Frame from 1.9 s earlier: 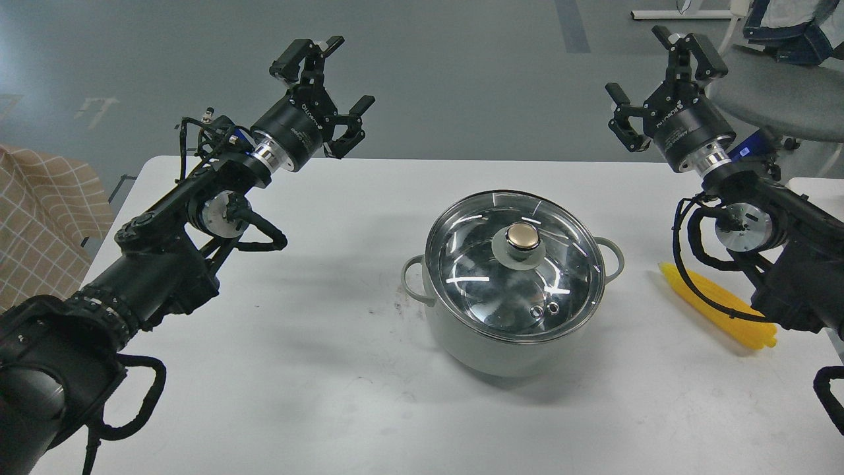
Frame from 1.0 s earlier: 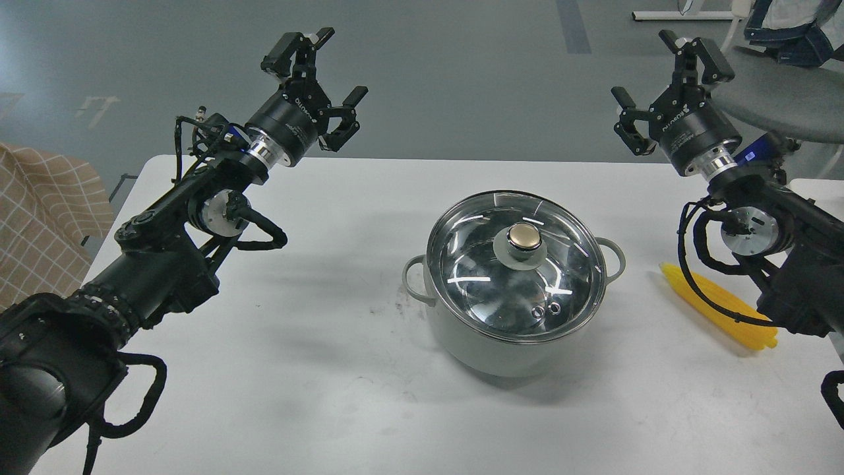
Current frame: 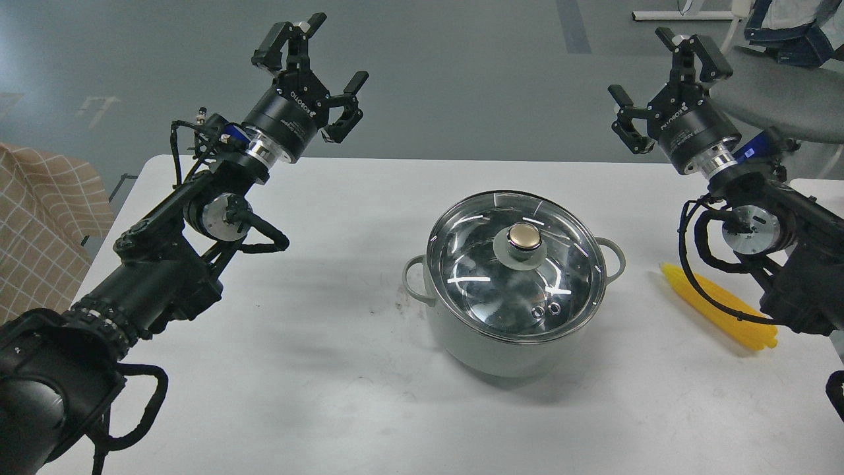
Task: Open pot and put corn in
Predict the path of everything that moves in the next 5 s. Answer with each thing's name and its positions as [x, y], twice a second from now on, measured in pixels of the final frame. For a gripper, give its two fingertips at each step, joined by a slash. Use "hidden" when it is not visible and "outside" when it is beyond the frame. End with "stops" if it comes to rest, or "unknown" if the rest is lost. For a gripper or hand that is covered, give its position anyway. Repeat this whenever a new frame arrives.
glass pot lid with brass knob: [516, 265] [516, 265] [516, 265] [516, 265] [516, 265] [516, 265] [516, 265] [518, 263] [474, 194] [344, 192] [264, 244]
robot's left gripper: [320, 20]/[362, 72] [338, 16]/[371, 73] outside/[467, 32] [550, 198]/[521, 142] [551, 241]/[524, 190] [541, 259]/[516, 212] [537, 259]/[511, 216] [535, 245]/[527, 233] [552, 181]/[547, 171] [324, 153]/[318, 143] [262, 228]/[256, 221]
robot's right gripper: [656, 36]/[612, 89] [669, 29]/[624, 82] [697, 48]/[651, 101] [695, 59]/[651, 110] [695, 72]/[652, 123] [690, 77]/[648, 128] [689, 80]/[647, 130] [687, 83]/[645, 133] [687, 85]/[645, 135] [680, 90]/[640, 140] [678, 94]/[638, 144]

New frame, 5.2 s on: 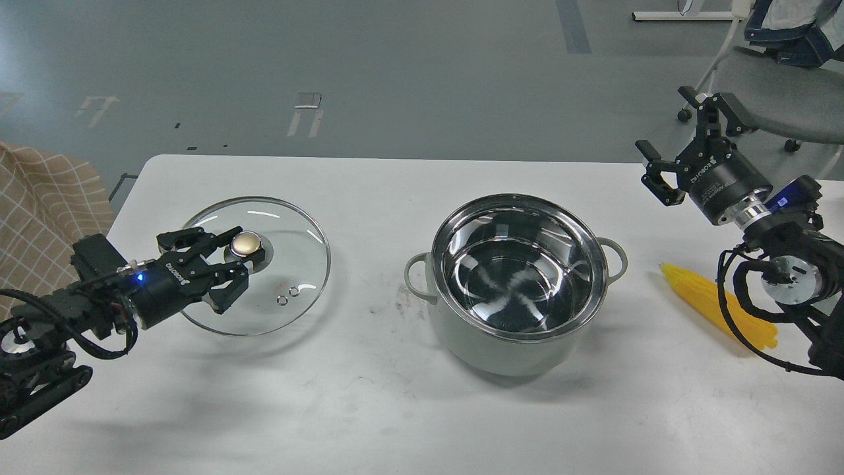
glass pot lid with brass knob: [253, 265] [266, 288] [269, 297] stops
yellow corn cob: [720, 307] [720, 307] [720, 307] [720, 307] [720, 307] [720, 307] [720, 307] [720, 307] [718, 271] [715, 218] [712, 166]
robot's left gripper: [256, 244]/[250, 238] [271, 267]/[263, 261] [274, 278]/[264, 270] [281, 286]/[253, 266] [261, 231]/[227, 212] [217, 32]/[214, 62] outside/[234, 24] outside/[253, 28] outside/[255, 36] outside/[254, 37] outside/[261, 36]
robot's right gripper: [679, 95]/[639, 144] [677, 100]/[638, 149] [677, 103]/[638, 151] [677, 103]/[638, 152] [682, 99]/[643, 148] [663, 101]/[669, 143] [694, 241]/[739, 224] [712, 304]/[752, 275] [710, 320]/[738, 297] [709, 309]/[717, 302] [692, 166]/[703, 156]

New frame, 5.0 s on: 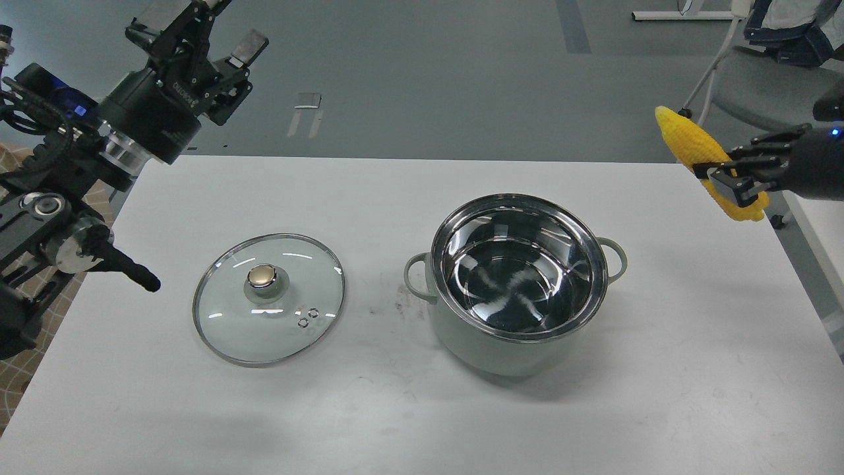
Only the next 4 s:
yellow corn cob: [712, 164] [567, 140] [541, 181] [536, 206] [530, 236] [521, 264] [515, 287] stops
robot's left gripper: outside/[261, 36] outside/[271, 35] outside/[272, 38] outside/[272, 47] outside/[268, 44] outside/[267, 44] outside/[261, 41] outside/[257, 40] [269, 26]/[305, 79]
robot's right gripper: [687, 161]/[698, 151] [558, 157]/[566, 145] [542, 197]/[549, 186] [536, 218]/[543, 206] [531, 252]/[539, 237] [520, 270]/[543, 231] [489, 209]/[525, 180] [559, 20]/[577, 61] [617, 29]/[588, 86]

